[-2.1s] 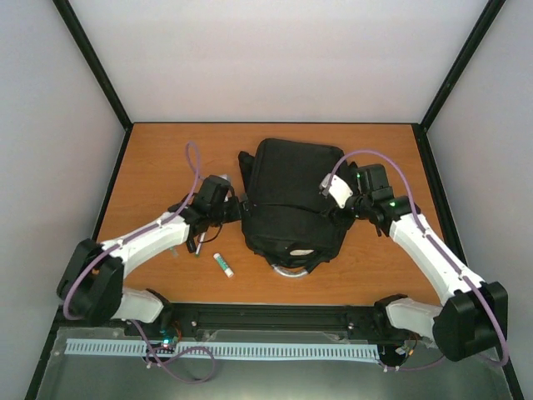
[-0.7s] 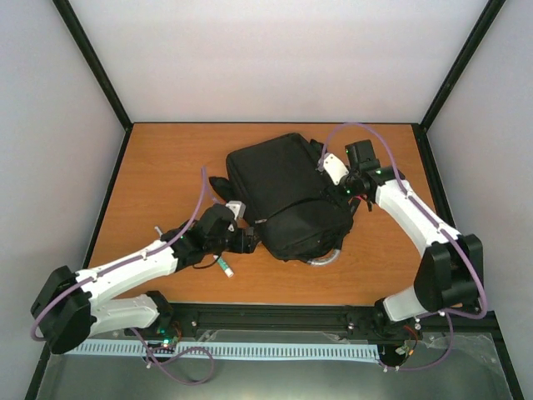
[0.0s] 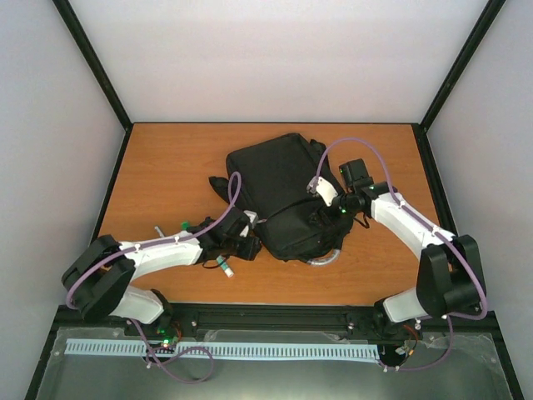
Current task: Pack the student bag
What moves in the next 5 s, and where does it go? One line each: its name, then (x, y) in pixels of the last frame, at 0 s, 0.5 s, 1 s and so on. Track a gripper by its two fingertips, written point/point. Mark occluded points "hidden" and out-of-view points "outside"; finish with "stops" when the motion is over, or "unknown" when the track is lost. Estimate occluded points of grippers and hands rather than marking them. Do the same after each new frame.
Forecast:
black backpack: (286, 197) (286, 197) (286, 197) (283, 195) (282, 194) (280, 191) (278, 186) (277, 183) stops
robot's left gripper: (247, 244)/(261, 248) (260, 242)/(260, 242) (263, 250)/(263, 250) (288, 263)/(288, 263) (298, 263)/(304, 268) (277, 243)/(292, 256) (280, 241)/(292, 259) (294, 227)/(303, 242) (304, 235)/(304, 235) (296, 230)/(304, 245) (299, 231)/(299, 231)
robot's right gripper: (307, 221)/(316, 209) (307, 222)/(316, 211) (306, 224)/(315, 213) (306, 223)/(315, 212) (312, 217)/(322, 206) (328, 238)/(338, 223) (326, 240)/(335, 228) (324, 220)/(333, 209) (336, 224)/(347, 214) (337, 231)/(347, 220) (336, 231)/(347, 220)

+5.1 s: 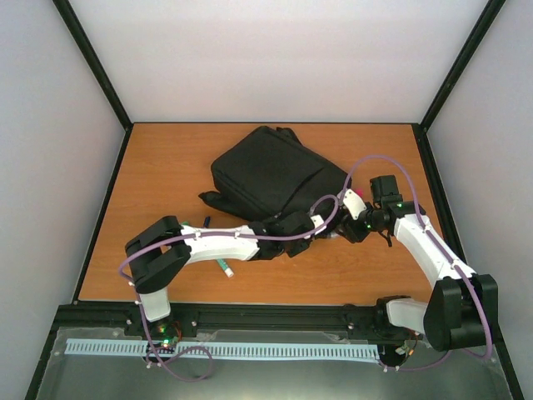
robot's left gripper: (301, 230)/(302, 230) (310, 224)/(310, 224) (313, 222)/(313, 222) (313, 222)/(314, 222) (315, 222)/(315, 222) (316, 222)/(317, 222) (316, 222)/(316, 223) (316, 222)/(316, 222) (314, 231)/(314, 231) (300, 234)/(300, 235) (280, 233)/(301, 252)
robot's right gripper: (336, 231)/(347, 220) (335, 232)/(345, 221) (328, 232)/(335, 223) (324, 233)/(330, 224) (326, 237)/(330, 231) (323, 233)/(326, 228) (322, 229)/(324, 226) (324, 228)/(324, 228) (331, 230)/(331, 230) (324, 234)/(324, 234) (333, 241)/(333, 241)

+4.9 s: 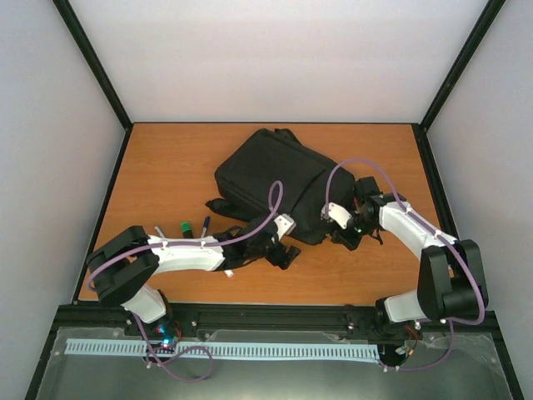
black backpack: (280, 184) (280, 186) (280, 186) (280, 186) (278, 187) (275, 191) (273, 195) (271, 197) (271, 197) (277, 192) (277, 190)
robot's left gripper: (279, 234)/(300, 252) (299, 223)/(315, 241) (307, 224)/(318, 239) (308, 236)/(309, 237) (302, 235)/(302, 236) (286, 239)/(287, 240) (262, 241)/(264, 243) (223, 230)/(253, 231) (223, 227)/(249, 218) (231, 191)/(254, 187) (262, 200)/(281, 211)
robot's right gripper: (333, 241)/(333, 241) (328, 243)/(328, 243) (326, 246)/(326, 246) (327, 245)/(327, 245) (334, 240)/(334, 240) (345, 233)/(345, 233) (342, 228)/(342, 228) (336, 235)/(336, 235) (330, 240)/(330, 240) (319, 239)/(319, 239) (317, 239)/(317, 239)

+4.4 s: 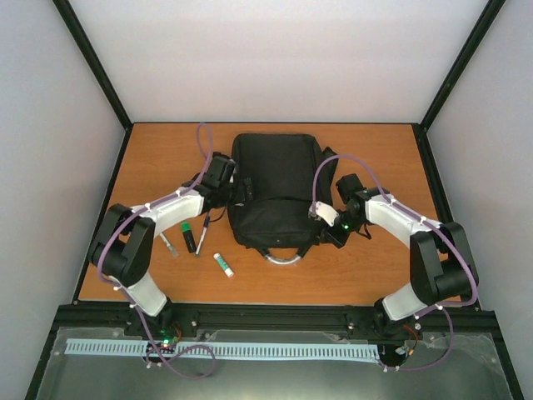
robot's left gripper: (231, 196)/(255, 190) (253, 190)/(273, 197) (272, 219)/(284, 235) (281, 220)/(291, 237) (289, 226)/(290, 227) (286, 225)/(286, 225) (281, 227)/(281, 227) (281, 228)/(281, 228) (293, 232)/(294, 233) (305, 227)/(323, 252) (270, 200)/(299, 220)
robot's right gripper: (321, 241)/(321, 241) (317, 239)/(317, 239) (315, 239)/(315, 239) (315, 239)/(315, 239) (315, 240)/(315, 240) (323, 234)/(323, 234) (332, 222)/(332, 222) (330, 217)/(332, 215) (338, 220)/(346, 214) (349, 216)/(370, 204) (352, 212)/(373, 197)

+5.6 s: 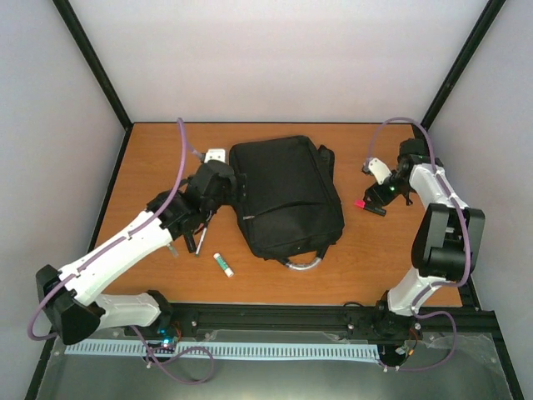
pink-capped black highlighter: (370, 208) (371, 209) (370, 209) (370, 210) (367, 192) (349, 184) (346, 188) (346, 191) (343, 192) (339, 194) (316, 214)
robot's left gripper: (210, 180)/(244, 179) (232, 215)/(261, 213) (246, 222)/(272, 221) (257, 233)/(283, 235) (258, 228)/(285, 234) (251, 194)/(281, 205) (262, 187)/(289, 203) (275, 194)/(298, 212) (279, 192)/(297, 208) (281, 193)/(286, 197) (285, 196)/(286, 196)
robot's right gripper: (365, 201)/(377, 191) (370, 212)/(380, 202) (368, 217)/(377, 209) (370, 218)/(374, 214) (369, 199)/(375, 195) (346, 196)/(351, 193) (345, 204)/(350, 202) (345, 202)/(351, 200) (343, 203)/(348, 200) (339, 205)/(343, 203) (313, 223)/(316, 222)

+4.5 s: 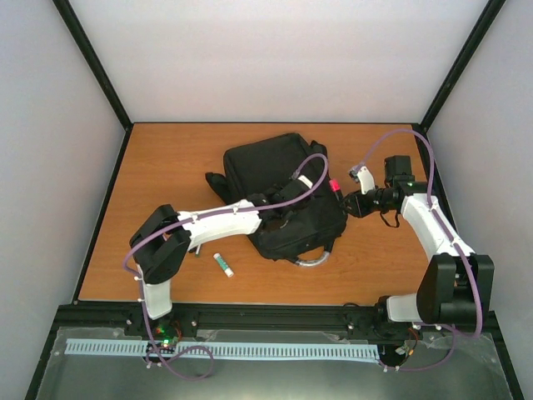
black backpack: (283, 197) (282, 197) (282, 199) (281, 201) (281, 208) (282, 209) (282, 209) (282, 210) (283, 209) (283, 209) (300, 212)
pink-capped black highlighter: (339, 194) (315, 215) hidden hidden (305, 215) (305, 216) (305, 216) hidden hidden hidden hidden
robot's left gripper: (282, 193)/(286, 197) (285, 196)/(286, 196) (285, 198)/(285, 198) (284, 201)/(285, 201) (281, 209)/(281, 209) (282, 211)/(282, 211) (282, 212)/(283, 212) (281, 210)/(285, 213) (245, 192)/(275, 199) (223, 214)/(249, 205) (261, 190)/(281, 184)
robot's right gripper: (338, 205)/(343, 203) (312, 224)/(316, 223) (306, 220)/(310, 219) (306, 209)/(315, 207) (322, 215)/(331, 203) (324, 229)/(328, 204) (312, 228)/(313, 207) (307, 210)/(311, 198) (310, 215)/(314, 202) (312, 223)/(316, 211) (315, 243)/(317, 232)

